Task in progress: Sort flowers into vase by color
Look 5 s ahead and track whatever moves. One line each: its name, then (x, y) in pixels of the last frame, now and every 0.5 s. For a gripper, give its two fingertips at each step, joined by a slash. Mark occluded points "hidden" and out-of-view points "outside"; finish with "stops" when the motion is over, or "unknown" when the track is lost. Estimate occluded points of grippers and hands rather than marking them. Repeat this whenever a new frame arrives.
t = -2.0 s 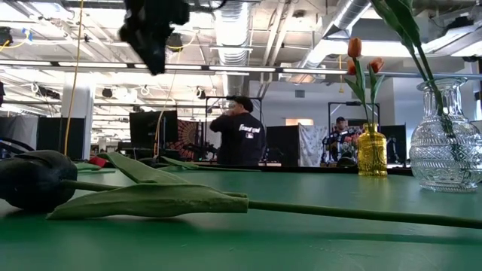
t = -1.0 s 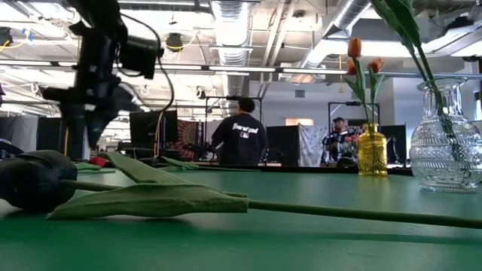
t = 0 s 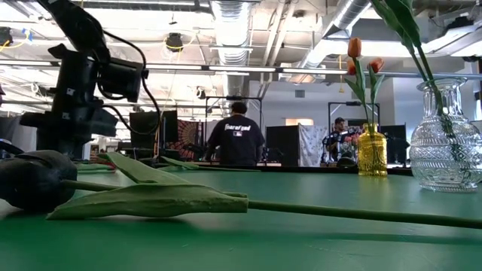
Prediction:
red tulip: (83, 164) (144, 105) hidden hidden hidden hidden (442, 38) (433, 43) (430, 54) (432, 62) (434, 67)
robot's left gripper: (59, 174)/(60, 174) (148, 110)/(148, 110) outside outside outside outside outside outside outside outside (395, 14)/outside

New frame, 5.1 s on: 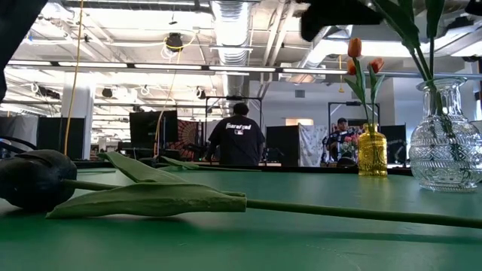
black tulip: (74, 170) (74, 170) (74, 170) (74, 170) (91, 153) (119, 125) (147, 97) (185, 57) (226, 14) (233, 6) (233, 6)
robot's left gripper: (379, 17)/outside (242, 39)/(240, 19) (152, 69)/(154, 63) (68, 149)/(84, 148) (53, 175)/(67, 175) (71, 169)/(71, 169) (174, 89)/(174, 89) outside outside stops
robot's right gripper: outside outside outside outside/(478, 10) outside/(464, 16) outside/(459, 18) outside outside outside outside outside

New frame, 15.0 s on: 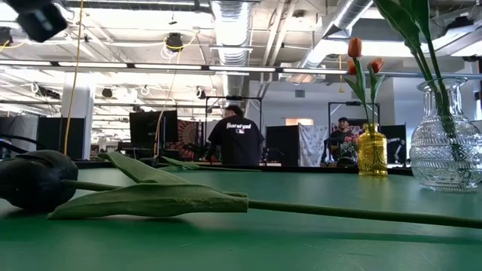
black tulip: (188, 165) (188, 165) (188, 165) (188, 165) (189, 163) (190, 155) (192, 147) hidden hidden hidden (124, 2)
robot's left gripper: outside (133, 10)/(131, 1) (206, 83)/(209, 81) (200, 153)/(205, 154) (202, 159)/(206, 161) (192, 176)/(195, 176) (202, 148)/(202, 148) (194, 78)/(194, 77) outside outside outside

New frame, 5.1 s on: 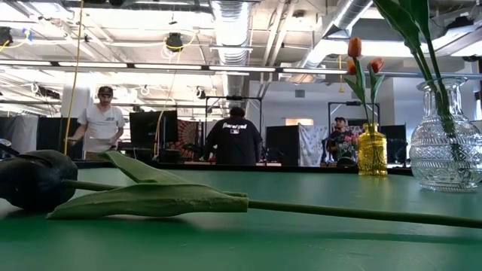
black tulip: (124, 2) (166, 11) (180, 7) (181, 3) (185, 7) (188, 11) (246, 23) hidden hidden hidden hidden
robot's left gripper: outside (187, 21)/(188, 19) (203, 9)/(204, 7) (204, 2)/(204, 1) (204, 11)/(205, 6) (209, 4)/outside outside outside outside outside outside
robot's right gripper: outside (229, 12)/outside (233, 27)/(227, 5) (233, 24)/(229, 9) (229, 16)/(229, 15) (231, 20)/(231, 19) (231, 6)/(231, 6) outside outside outside outside

